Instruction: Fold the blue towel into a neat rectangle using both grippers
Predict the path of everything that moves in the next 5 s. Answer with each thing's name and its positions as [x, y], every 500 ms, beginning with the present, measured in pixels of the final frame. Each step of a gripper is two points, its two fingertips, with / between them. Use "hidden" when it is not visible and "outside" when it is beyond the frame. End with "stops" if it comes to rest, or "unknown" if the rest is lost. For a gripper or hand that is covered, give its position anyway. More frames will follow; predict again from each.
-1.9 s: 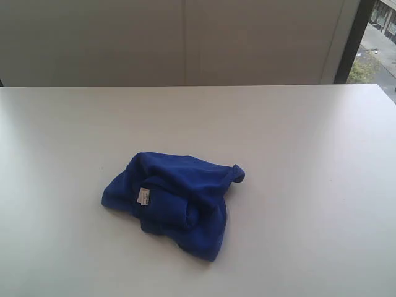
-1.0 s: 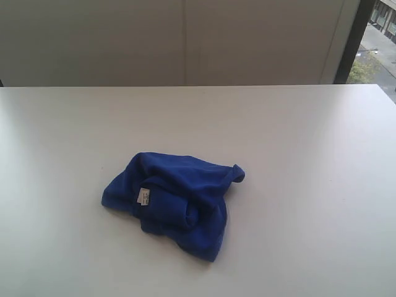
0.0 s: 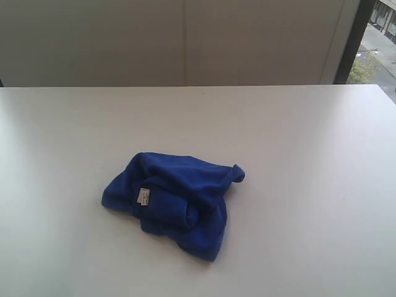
blue towel: [177, 199] [177, 199] [177, 199] [177, 199] [177, 199] [177, 199] [177, 199] [177, 198] [176, 196] [173, 192] [166, 184]
robot's left gripper: outside outside [78, 201]/[80, 202] [131, 179]/[133, 180] [128, 198]/[148, 210] [133, 197]/[155, 202] [139, 215]/[157, 217] [150, 198]/[152, 199] [146, 159]/[148, 160] [133, 142]/[135, 143] [108, 124]/[110, 127]

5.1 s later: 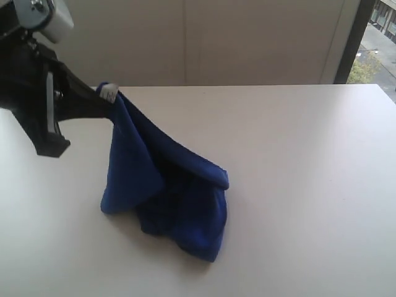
blue towel: [165, 182] [149, 160] [128, 136] [116, 109] [106, 110] [96, 111] [111, 117] [165, 131] [181, 165] [181, 189] [185, 200]
robot's left gripper: [105, 105]/[107, 108] [56, 54]/[57, 57] outside/[37, 0] outside outside outside outside outside outside outside outside
robot's right gripper: outside outside outside [274, 165]/[290, 157] [190, 262]/[207, 231] [191, 246]/[200, 233] [246, 177]/[247, 177] [349, 90]/[349, 89] outside outside [374, 131]/[374, 130]

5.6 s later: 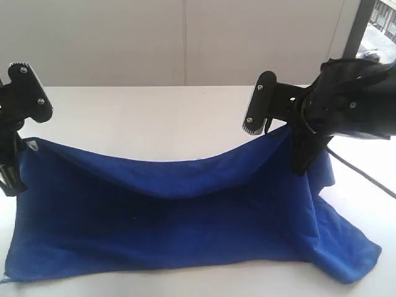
blue towel: [189, 213] [190, 205] [192, 196] [194, 186] [198, 174] [193, 178] [194, 176] [192, 177] [178, 183] [162, 189] [148, 196]
robot's left gripper: [20, 145]/[22, 148] [49, 156]/[50, 158] [59, 133]/[61, 135] [47, 115]/[73, 142] [58, 133]/[78, 146] [71, 182]/[87, 190] [78, 219]/[80, 220] [65, 236]/[67, 237] [40, 243]/[42, 244] [1, 260]/[3, 261] [10, 206]/[12, 208]
robot's right gripper: [301, 124]/[302, 123] [291, 124]/[291, 123] [287, 118]/[288, 117] [293, 114]/[313, 88] [287, 82]/[314, 59] [282, 109]/[309, 84] [281, 100]/[310, 75] [279, 107]/[314, 77] [269, 104]/[311, 76] [273, 103]/[315, 73] [273, 117]/[283, 109]

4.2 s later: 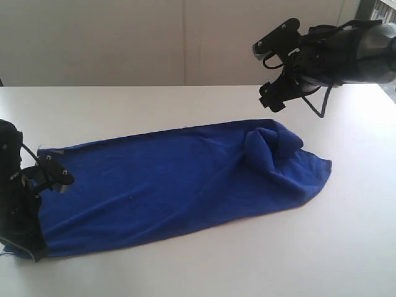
blue towel: [171, 186] [157, 192] [148, 196] [148, 196] [148, 196] [150, 196] [163, 201] [176, 206] [179, 207] stops
robot's left gripper: [23, 250]/[24, 251] [2, 251]/[4, 252] [34, 178]/[36, 180] [97, 153]/[98, 154] [209, 165]/[210, 166] [149, 162]/[150, 163] [148, 163]/[149, 164] [150, 171]/[151, 172] [148, 161]/[150, 162] [121, 200]/[122, 201] [102, 228]/[103, 229]
robot's right gripper: [273, 98]/[316, 70] [273, 118]/[303, 93] [254, 126]/[263, 121] [229, 150]/[232, 148] [294, 177]/[294, 177] [303, 189]/[303, 189] [328, 221]/[328, 221] [348, 255]/[348, 255] [337, 205]/[337, 205] [312, 165]/[330, 153] [297, 175]/[310, 165]

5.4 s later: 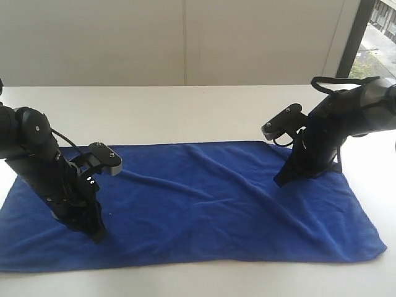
robot's right gripper: [299, 173]/[304, 169] [303, 164]/[308, 160] [306, 139]/[310, 135] [313, 138]/[315, 137] [285, 170]/[285, 170] [295, 168]/[296, 168] [298, 165]/[310, 158] [306, 171]/[318, 163] [311, 167]/[312, 166] [310, 158]/[316, 154] [313, 153]/[320, 148]

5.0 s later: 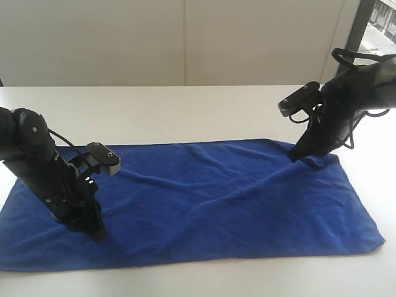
robot's right gripper: [313, 153]/[320, 148] [304, 161]/[318, 153] [309, 164]/[312, 162] [311, 145]/[314, 143] [315, 134]/[316, 133] [312, 140]/[321, 135] [320, 122]/[335, 115] [308, 128]/[308, 128] [306, 137]/[306, 137] [304, 140]/[304, 140] [308, 137]/[308, 137]

